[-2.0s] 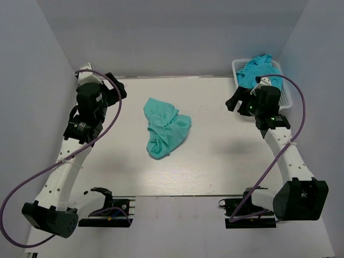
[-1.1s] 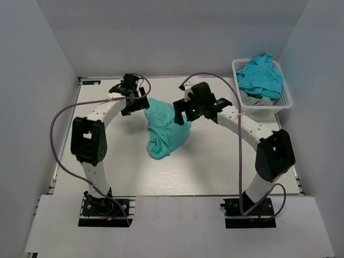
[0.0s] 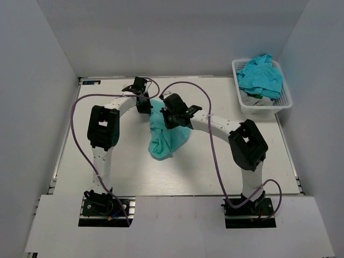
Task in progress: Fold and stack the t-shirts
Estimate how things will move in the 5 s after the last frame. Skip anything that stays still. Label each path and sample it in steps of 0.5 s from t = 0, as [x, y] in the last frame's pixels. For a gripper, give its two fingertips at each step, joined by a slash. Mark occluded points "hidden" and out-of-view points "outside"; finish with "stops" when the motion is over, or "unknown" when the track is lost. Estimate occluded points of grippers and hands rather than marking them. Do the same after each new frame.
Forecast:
teal t-shirt: [168, 131] [172, 114] [171, 104] [159, 114] [161, 131] [177, 148] [178, 148] [179, 148] [187, 159] stops
robot's left gripper: [150, 113]/[150, 113] [135, 84]/[135, 84] [111, 58]/[111, 58] [82, 54]/[82, 54] [136, 67]/[137, 66] [135, 104]/[150, 99] [140, 150]/[155, 143] [137, 161]/[152, 153] [136, 140]/[152, 133] [127, 153]/[142, 144] [134, 153]/[139, 150]
robot's right gripper: [166, 125]/[166, 125] [198, 101]/[198, 101] [208, 81]/[208, 81] [213, 83]/[213, 83] [195, 87]/[196, 87] [196, 103]/[211, 100] [192, 135]/[206, 132] [190, 144]/[203, 143] [199, 168]/[213, 167] [191, 146]/[205, 145] [190, 144]/[205, 144]

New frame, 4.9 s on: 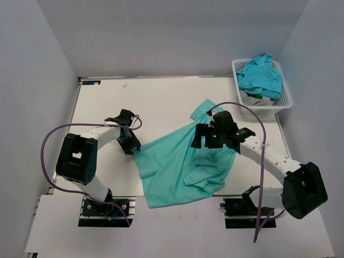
teal t-shirt: [188, 159] [188, 159] [187, 158] [188, 158] [188, 157] [188, 157] [183, 154] [178, 121] [181, 98] [184, 106] [181, 125]
robot's left gripper: [134, 154]/[139, 150] [134, 152]/[140, 148] [135, 150]/[135, 150] [136, 149]/[136, 149] [134, 148]/[134, 148] [136, 148]/[136, 148] [136, 140]/[136, 140] [124, 103]/[124, 103] [97, 74]/[97, 74] [67, 70]/[67, 70] [71, 70]/[71, 70]
robot's right gripper: [191, 145]/[206, 145] [191, 145]/[205, 145] [186, 145]/[199, 145] [195, 109]/[210, 111] [201, 94]/[215, 94] [202, 100]/[211, 100] [207, 103]/[207, 103] [233, 62]/[233, 62] [264, 54]/[264, 54] [320, 46]/[320, 46] [313, 44]/[313, 44]

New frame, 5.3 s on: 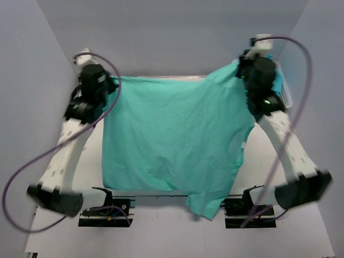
teal t-shirt: [176, 137] [174, 154] [174, 155] [174, 155] [175, 132] [176, 125] stops
robot's left gripper: [111, 79]/[111, 79] [111, 107]/[124, 100] [115, 122]/[130, 114] [121, 131]/[135, 123] [125, 110]/[139, 104] [121, 100]/[135, 93] [109, 155]/[123, 143] [112, 161]/[123, 150] [115, 162]/[122, 155] [121, 155]/[121, 155] [123, 155]/[123, 155]
robot's right gripper: [242, 58]/[242, 58] [204, 88]/[219, 86] [205, 114]/[220, 115] [206, 129]/[220, 131] [206, 101]/[220, 104] [204, 88]/[218, 89] [207, 132]/[222, 132] [210, 148]/[225, 149] [213, 152]/[228, 154] [208, 172]/[224, 172] [205, 175]/[217, 177]

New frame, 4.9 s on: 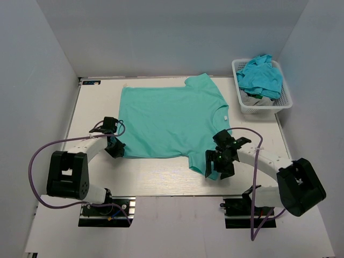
teal t-shirt: [176, 124] [176, 124] [174, 119] [174, 115] [174, 112] [174, 110] [174, 110] [173, 115] [171, 136] stops
robot's left gripper: [122, 155]/[122, 155] [123, 157]/[123, 157] [119, 145]/[119, 145] [121, 135]/[121, 135] [121, 120]/[121, 120] [116, 119]/[126, 108] [119, 120]/[131, 109] [122, 133]/[135, 124] [116, 150]/[131, 141] [110, 113]/[123, 103] [110, 115]/[121, 108]
robot's right gripper: [206, 176]/[220, 178] [211, 174]/[211, 174] [210, 145]/[210, 145] [212, 123]/[212, 123] [211, 110]/[211, 110] [202, 101]/[216, 104] [198, 117]/[211, 119] [202, 131]/[215, 134] [201, 151]/[214, 153] [194, 98]/[208, 100] [199, 89]/[213, 91]

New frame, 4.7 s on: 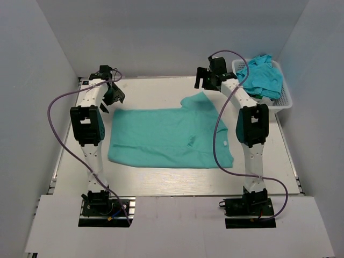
teal t-shirt: [171, 136] [171, 136] [171, 136] [171, 137] [170, 139] [170, 144] stops
robot's left gripper: [109, 112]/[121, 103] [111, 114]/[119, 109] [116, 112]/[116, 112] [117, 115]/[117, 115] [114, 120]/[114, 120] [110, 131]/[110, 131] [95, 146]/[109, 137] [105, 134]/[119, 123] [111, 147]/[125, 137] [109, 130]/[123, 121] [121, 152]/[136, 144]
robot's right gripper: [196, 87]/[210, 88] [198, 92]/[212, 93] [200, 94]/[202, 94] [202, 97]/[202, 97] [211, 108]/[211, 108] [216, 127]/[216, 127] [203, 158]/[218, 154] [183, 138]/[195, 135] [172, 153]/[181, 150] [181, 145]/[193, 141] [195, 159]/[209, 158]

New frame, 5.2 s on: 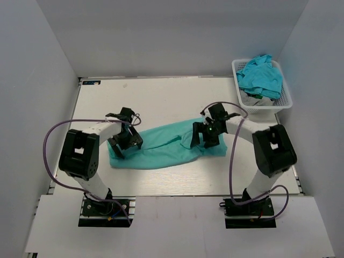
teal t-shirt: [168, 145] [159, 127] [159, 126] [160, 125] [171, 129] [174, 129] [174, 129] [174, 129] [174, 127] [174, 125] [174, 125]
robot's left gripper: [124, 157]/[139, 149] [151, 160]/[168, 155] [129, 145]/[148, 139] [117, 146]/[136, 138] [127, 151]/[145, 146] [152, 171]/[169, 170] [151, 179]/[166, 180] [162, 179]/[162, 179] [165, 167]/[165, 167] [165, 166]/[165, 166] [163, 165]/[163, 165]
robot's right gripper: [191, 146]/[204, 147] [182, 102]/[192, 96] [171, 110]/[181, 104] [160, 153]/[169, 148] [179, 153]/[191, 148] [195, 144]/[210, 141] [206, 165]/[221, 164] [203, 171]/[218, 170] [197, 181]/[209, 175] [197, 171]/[198, 171] [197, 164]/[197, 164]

